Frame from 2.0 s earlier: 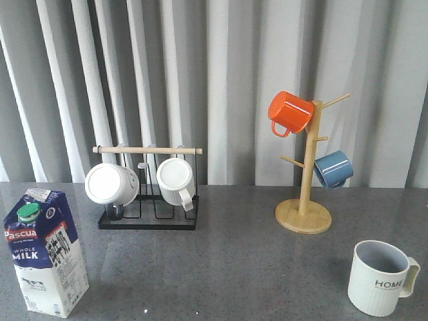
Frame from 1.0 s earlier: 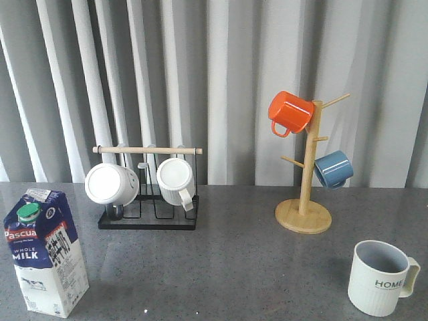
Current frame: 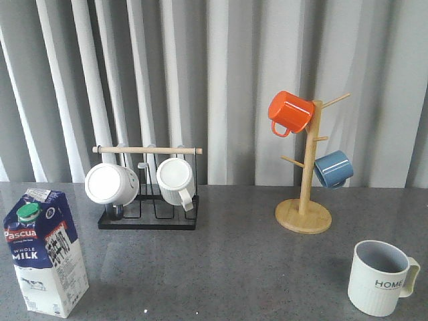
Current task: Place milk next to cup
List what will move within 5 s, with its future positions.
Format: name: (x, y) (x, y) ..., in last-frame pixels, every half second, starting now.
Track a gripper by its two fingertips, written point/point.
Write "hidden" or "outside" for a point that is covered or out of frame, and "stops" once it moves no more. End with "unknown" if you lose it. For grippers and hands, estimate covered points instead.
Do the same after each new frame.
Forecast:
white HOME mug: (381, 278) (381, 278) (381, 278) (381, 278) (381, 278) (381, 278) (381, 278) (381, 278) (379, 277) (375, 275) (371, 274)
robot's right gripper: outside outside outside outside outside outside outside outside outside outside (401, 282)/(426, 279)

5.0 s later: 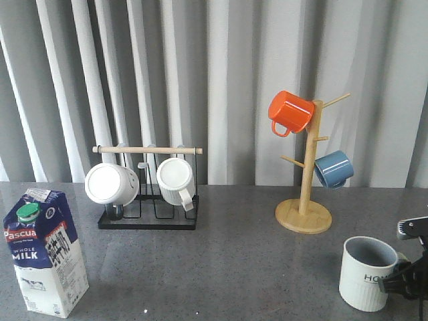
white HOME mug: (370, 274) (389, 235) (281, 267) (277, 282) (275, 289) stops
robot's left gripper: outside outside outside outside outside outside outside outside outside/(27, 162) outside/(34, 180) (4, 195)/(39, 201)
robot's right gripper: (400, 281)/(425, 279) (420, 245)/(422, 245) (313, 256)/(314, 256) (304, 282)/(308, 280) (301, 291)/(320, 282) (338, 266)/(363, 255) outside outside stops

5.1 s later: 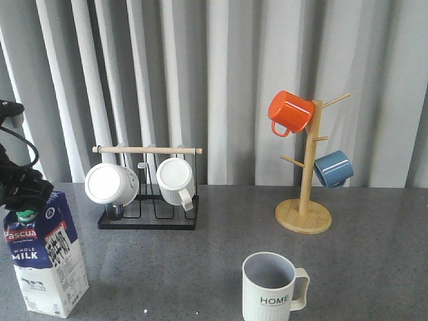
blue and white milk carton: (47, 253) (47, 253) (47, 253) (47, 253) (47, 253) (51, 251) (76, 250) (131, 256) (186, 262) (193, 259) (194, 259)
robot's left gripper: (6, 198)/(41, 204) (6, 204)/(40, 210) (6, 206)/(40, 212) (7, 205)/(40, 212) (18, 218)/(50, 224) (23, 221)/(44, 226) (56, 203)/(75, 207) (129, 198)/(146, 202) (159, 227)/(176, 232) (162, 225)/(179, 231) (164, 225)/(181, 230)

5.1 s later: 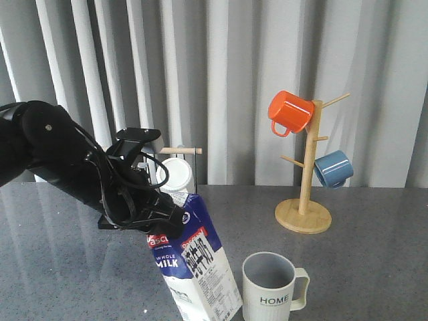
blue and white milk carton: (195, 259) (193, 261) (192, 264) (193, 267) (194, 270) stops
robot's left gripper: (164, 226)/(181, 230) (163, 228)/(181, 233) (161, 227)/(184, 234) (165, 223)/(189, 229) (164, 215)/(189, 220) (144, 189)/(170, 197) (63, 163)/(82, 171) outside outside outside outside

